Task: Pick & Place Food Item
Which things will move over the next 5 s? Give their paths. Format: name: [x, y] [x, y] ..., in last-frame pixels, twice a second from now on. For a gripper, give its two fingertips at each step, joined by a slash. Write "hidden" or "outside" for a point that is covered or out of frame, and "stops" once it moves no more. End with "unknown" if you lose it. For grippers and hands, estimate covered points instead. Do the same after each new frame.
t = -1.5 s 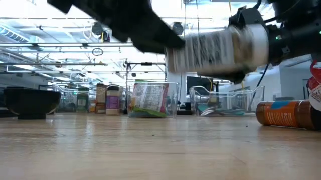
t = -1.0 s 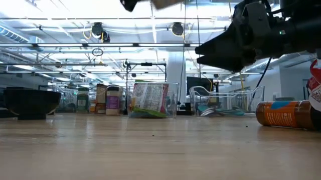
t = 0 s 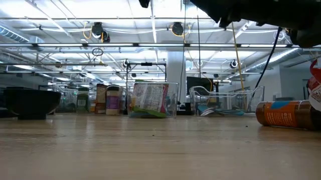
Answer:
white-labelled sesame seasoning jar: hidden hidden [178, 0] [177, 0] [177, 1] [185, 6] [186, 7] [186, 8] [185, 6] [185, 8] [183, 10]
robot's left gripper: outside outside outside [175, 2]/outside [169, 21]/[171, 10] [163, 8]/outside [165, 8]/[165, 2] [175, 24]/[176, 20] [171, 14]/[171, 10] [169, 1]/outside outside
robot's right gripper: outside outside outside outside outside outside/[183, 8] outside/[183, 8] [180, 1]/[182, 9] [180, 0]/[182, 9] [179, 3]/[181, 11] [178, 1]/[179, 11]

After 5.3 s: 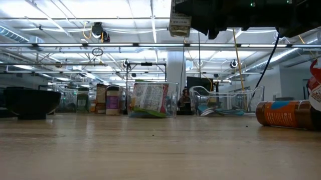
white-labelled sesame seasoning jar: [181, 13] [180, 16] [179, 19] [178, 21] [178, 23] [173, 24] [151, 36] [121, 34] [106, 46] [93, 62] [81, 78]
robot's left gripper: outside outside [194, 8]/outside [189, 19]/[191, 9] [190, 17]/[191, 9] [184, 16]/[186, 8] [162, 34]/[164, 29] [132, 26]/[135, 20] [105, 42]/[109, 38] [94, 57]/[102, 55] [82, 70]/[92, 69]
robot's right gripper: [176, 8]/[178, 17] [175, 12]/[176, 22] [174, 18]/[175, 26] [174, 20]/[176, 28] [174, 20]/[175, 28] [174, 17]/[176, 29] [176, 27]/[180, 37] [176, 27]/[180, 37] [176, 24]/[180, 35] [175, 26]/[180, 37] [175, 27]/[179, 37]

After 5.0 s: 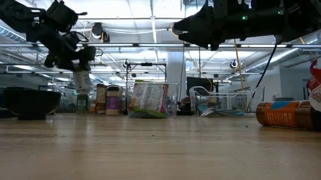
white-labelled sesame seasoning jar: [81, 78] [79, 88] [77, 98] [77, 99] [77, 100] [79, 100] stops
robot's left gripper: [82, 70]/[92, 69] [82, 85]/[91, 84] [77, 92]/[87, 92] [78, 92]/[88, 92] [77, 93]/[88, 92] [78, 90]/[91, 90] [90, 77]/[101, 75] [124, 54]/[126, 46] [130, 20]/[124, 10] [128, 5]/outside [128, 8]/outside
robot's right gripper: [175, 27]/[179, 37] [175, 28]/[179, 38] [175, 30]/[179, 40] [175, 30]/[179, 40] [175, 30]/[179, 40] [175, 30]/[179, 40] [175, 33]/[180, 42] [176, 34]/[179, 45] [184, 24]/[188, 37] [233, 3]/[230, 32] [293, 78]/[285, 95]

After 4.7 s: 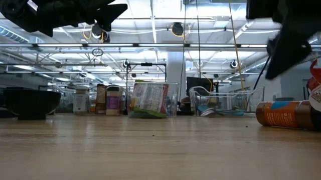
red and yellow ramen packet: [317, 87] [317, 88] [318, 89] [318, 90] [317, 92] [316, 93] [304, 90] [249, 83] [198, 71] [197, 66] [196, 62]
robot's left gripper: [128, 5]/outside [128, 13]/[118, 2] [128, 14]/[118, 3] [120, 1]/outside outside outside outside [184, 3]/outside [183, 14]/outside [183, 33]/[188, 26] [188, 42]/[191, 34]
robot's right gripper: [269, 51]/[264, 71] [306, 79]/[296, 98] [261, 50]/[256, 75] [261, 34]/[241, 61] outside/[304, 82] outside outside [238, 56]/[238, 56] [198, 36]/[198, 36] [195, 32]/[195, 32] [196, 29]/[196, 29]

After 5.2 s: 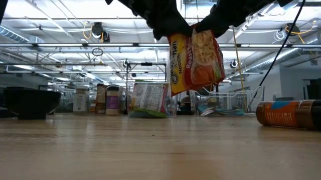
red and yellow ramen packet: [196, 60] [179, 55] [162, 51] [155, 58] [152, 72] [152, 84] [154, 89] stops
robot's left gripper: [191, 39]/[192, 35] [190, 38]/[190, 38] [161, 36]/[161, 36] [153, 46]/[153, 46] [154, 56]/[154, 56] [152, 73]/[152, 73] [152, 83]/[152, 83] [151, 74]/[155, 73] [137, 26]/[141, 21] outside [114, 17]/[111, 8]
robot's right gripper: [197, 28]/[197, 28] [194, 24]/[193, 24] [187, 32]/[187, 37] [183, 32]/[185, 39] [193, 43]/[194, 51] [192, 43]/[194, 51] [193, 45]/[194, 52] [193, 45]/[194, 52] [193, 45]/[194, 52] [194, 49]/[195, 56] [194, 54]/[195, 60]

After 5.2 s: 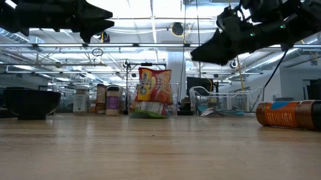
orange spice bottle with black cap: [292, 114] [292, 114] [292, 114] [292, 114] [292, 114] [292, 114] [293, 115] [298, 115] [299, 115] [289, 115] [273, 114]
robot's left gripper: [115, 22]/[113, 13] [116, 9]/[116, 3] [117, 7]/[116, 1] [117, 11]/[117, 7] [115, 3]/outside outside [120, 9]/outside [121, 7]/outside [121, 10]/outside [119, 12]/[114, 1] [117, 16]/[111, 3]
robot's right gripper: [192, 54]/[193, 59] [186, 30]/[187, 37] [205, 26]/[206, 32] [269, 40]/[274, 51] [285, 83]/[292, 93] [276, 86]/[285, 98] [277, 98]/[285, 105] [295, 123]/[302, 127] [295, 124]/[298, 127] [289, 126]/[289, 125] [238, 106]/[239, 106]

